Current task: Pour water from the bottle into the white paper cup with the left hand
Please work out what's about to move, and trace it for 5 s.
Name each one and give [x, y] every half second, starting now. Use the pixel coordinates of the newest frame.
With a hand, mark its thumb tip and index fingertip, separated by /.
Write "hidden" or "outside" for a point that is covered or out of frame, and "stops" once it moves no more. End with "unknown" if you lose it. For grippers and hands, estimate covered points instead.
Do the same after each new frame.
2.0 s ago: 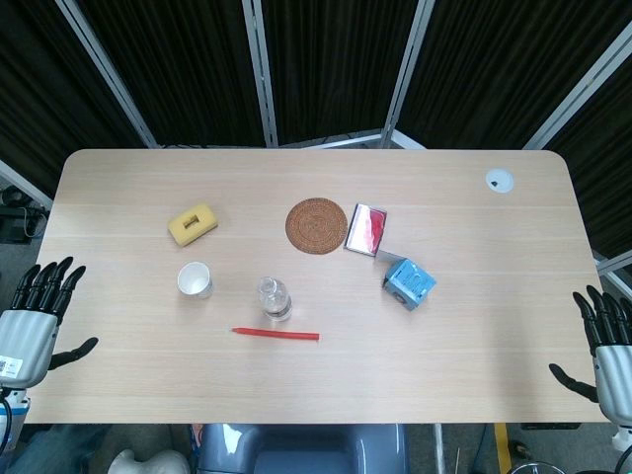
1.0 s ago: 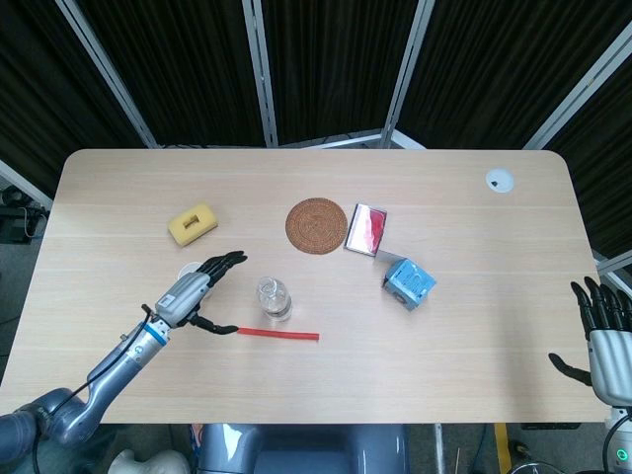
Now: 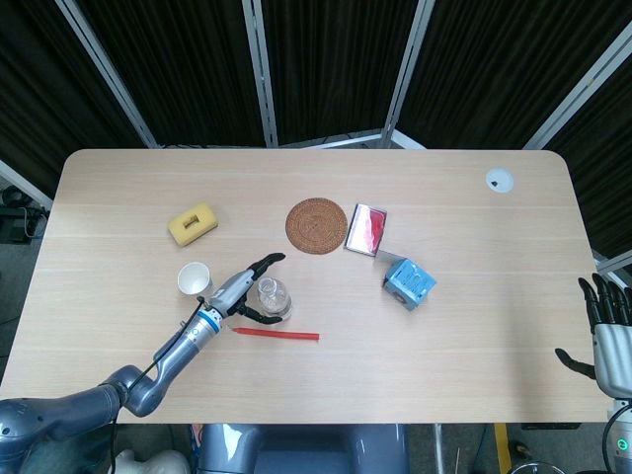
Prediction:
clear plastic water bottle: [275, 298] [275, 298] [273, 294] [272, 283] [196, 233] [132, 244] [125, 251] [138, 255] [135, 252] [128, 252] [123, 254]
left robot hand: [281, 319]/[285, 256] [286, 321]/[289, 261] [289, 309]/[291, 289] [290, 301]/[293, 280] [218, 252]/[219, 230] [148, 262]/[141, 228] [130, 269]/[129, 234] [135, 272]/[144, 237] [128, 269]/[141, 234] [122, 269]/[137, 234] [118, 270]/[135, 234]

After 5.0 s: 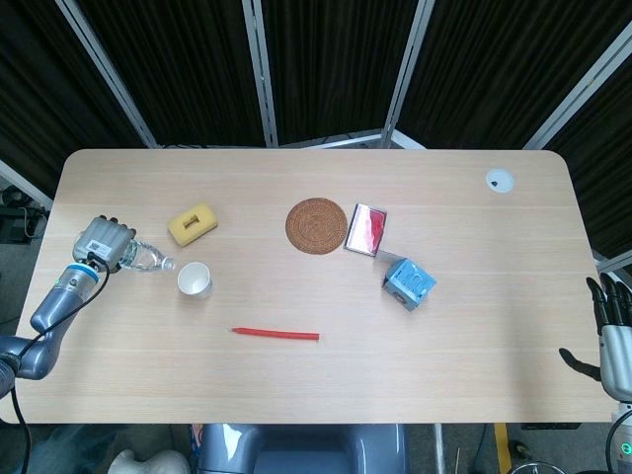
clear plastic water bottle: [123, 254] [122, 253] [121, 252] [129, 253] [141, 250] [154, 237] [154, 230] [156, 237] [158, 243] [160, 248] [161, 252]
left robot hand: [118, 270]/[135, 234] [115, 269]/[134, 232] [115, 267]/[135, 231] [121, 267]/[139, 231] [137, 267]/[148, 230] [172, 255]/[170, 231] [176, 244]/[171, 226] [179, 247]/[173, 231] [181, 253]/[175, 235] [183, 258]/[176, 237] [182, 264]/[170, 228]

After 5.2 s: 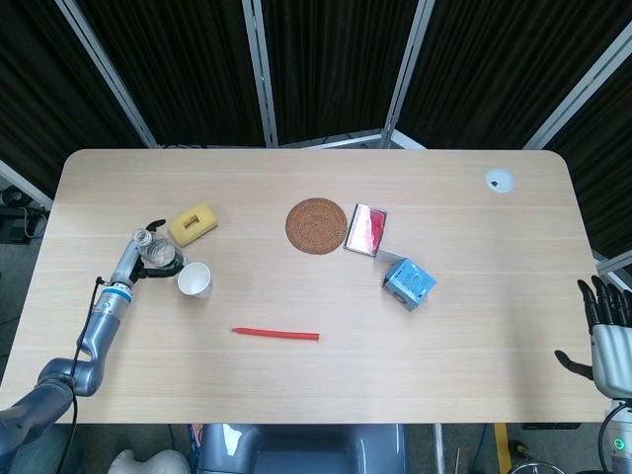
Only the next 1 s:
left robot hand: [182, 267]/[165, 221] [172, 271]/[154, 216] [125, 275]/[104, 205]

